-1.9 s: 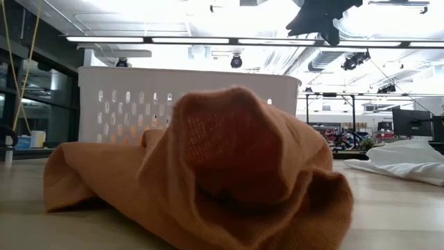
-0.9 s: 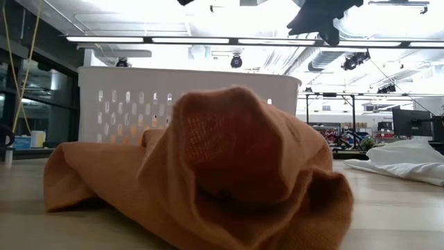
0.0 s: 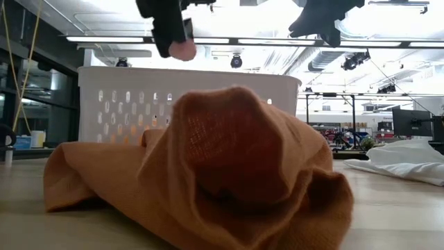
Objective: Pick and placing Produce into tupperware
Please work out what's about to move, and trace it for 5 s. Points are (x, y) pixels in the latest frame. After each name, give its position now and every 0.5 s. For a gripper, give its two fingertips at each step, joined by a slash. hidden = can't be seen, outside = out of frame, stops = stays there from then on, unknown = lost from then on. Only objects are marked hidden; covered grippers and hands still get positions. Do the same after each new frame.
pink peach: (182, 49) hidden hidden (165, 108) (165, 108) hidden hidden hidden hidden hidden hidden
robot's left gripper: (185, 57)/(181, 43) (171, 76)/(166, 63) (175, 97)/(170, 87) (170, 112)/(165, 103) (173, 111)/(168, 101) (171, 113)/(162, 94) (168, 76)/(162, 59) (170, 50)/(166, 41) (162, 28)/(163, 23) outside outside
robot's right gripper: (288, 32)/(290, 36) (288, 32)/(290, 36) (288, 32)/(290, 37) (290, 34)/(291, 38) (290, 34)/(291, 38) (290, 34)/(291, 38) (290, 34)/(291, 38) (290, 33)/(291, 38) (281, 49)/(282, 54) (263, 61)/(264, 71) (262, 84)/(260, 91)

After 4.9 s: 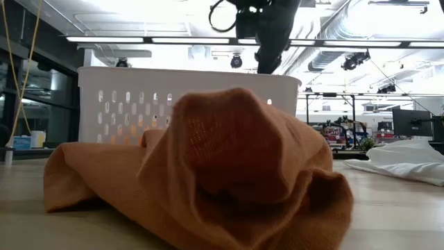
robot's right gripper: (260, 76)/(259, 84) (261, 102)/(258, 108) (276, 123)/(272, 127) (283, 141)/(278, 144) (284, 151)/(278, 152) (289, 160)/(283, 161) (302, 160)/(294, 162) (311, 159)/(300, 161) (311, 159)/(301, 161) (311, 159)/(302, 160) (297, 148)/(290, 150)

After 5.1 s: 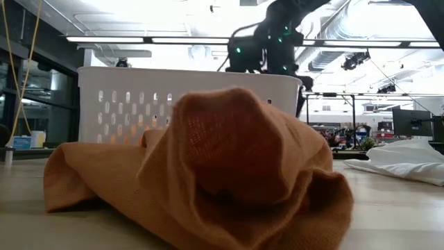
green bell pepper: hidden hidden (243, 72) (241, 42) hidden hidden hidden hidden hidden hidden hidden
robot's right gripper: (289, 141)/(282, 144) (250, 97)/(250, 102) (244, 70)/(247, 77) (241, 43)/(244, 51) (255, 15)/(259, 25) outside outside outside outside outside outside

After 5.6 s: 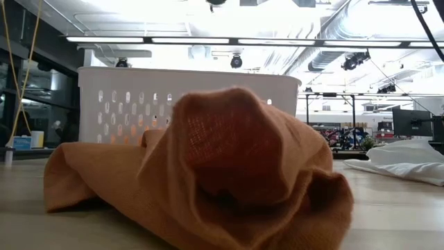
green bell pepper: (216, 0) (197, 10) hidden hidden hidden hidden hidden hidden hidden hidden hidden
robot's right gripper: outside (198, 8)/(202, 30) (223, 89)/(223, 99) (210, 100)/(213, 110) (209, 98)/(213, 110) (213, 96)/(217, 111) (216, 90)/(218, 107) (221, 29)/(222, 52) outside/(240, 1) outside (295, 12)/(293, 16)

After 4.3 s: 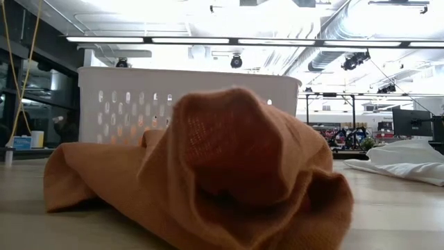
robot's left gripper: outside outside outside outside (144, 41)/(146, 34) (131, 53)/(134, 46) (136, 70)/(139, 63) (139, 66)/(142, 58) stops
robot's right gripper: outside (294, 3)/(292, 8) (297, 6)/(294, 11) (274, 17)/(273, 22) (260, 47)/(260, 52) (270, 83)/(273, 89) (263, 104)/(268, 108) (258, 112)/(263, 115) (249, 115)/(256, 120) (246, 118)/(250, 120) (253, 119)/(253, 121)

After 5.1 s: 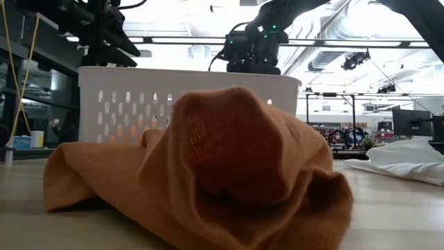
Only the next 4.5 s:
robot's right gripper: (253, 119)/(252, 121) (252, 129)/(249, 131) (261, 147)/(257, 148) (254, 154)/(251, 154) (251, 158)/(248, 158) (250, 158)/(247, 158) (255, 161)/(252, 161) (253, 161)/(251, 160) stops

